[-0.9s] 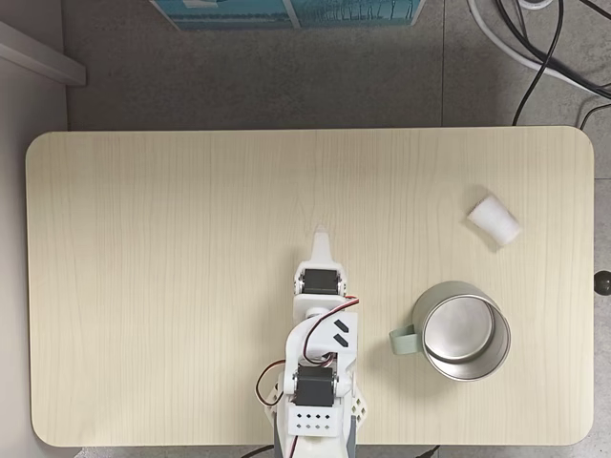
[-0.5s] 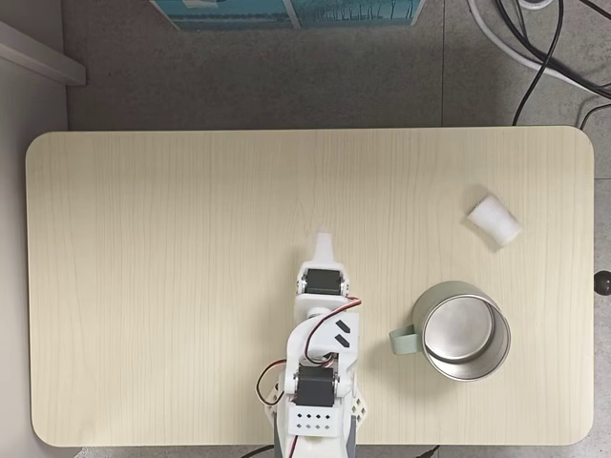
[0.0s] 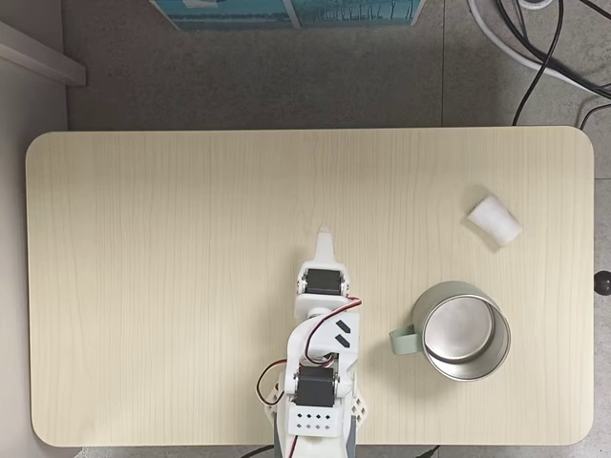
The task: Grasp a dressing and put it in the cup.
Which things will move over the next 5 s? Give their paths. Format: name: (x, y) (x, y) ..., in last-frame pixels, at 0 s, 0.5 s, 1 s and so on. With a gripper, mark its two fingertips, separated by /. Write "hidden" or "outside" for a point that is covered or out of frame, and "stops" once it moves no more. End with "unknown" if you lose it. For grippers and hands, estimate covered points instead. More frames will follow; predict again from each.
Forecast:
white gauze roll: (494, 221) (494, 221) (494, 221) (494, 221) (494, 221) (494, 221) hidden hidden hidden (482, 257) (455, 318)
white robot gripper: (325, 225)/(324, 230) (322, 231)/(321, 237) (394, 215)/(388, 230) (466, 199)/(456, 223) (513, 192)/(495, 225) (523, 198)/(493, 239) (515, 204)/(492, 237) (507, 211)/(490, 236) (504, 218)/(491, 238) (493, 246)/(480, 268) (467, 305)/(454, 328)

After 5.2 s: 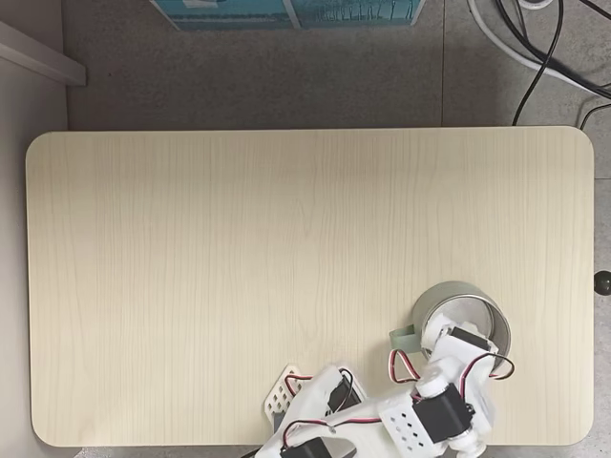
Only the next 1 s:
white robot gripper: (461, 325)/(448, 349) (468, 334)/(453, 358) (500, 314)/(465, 359)

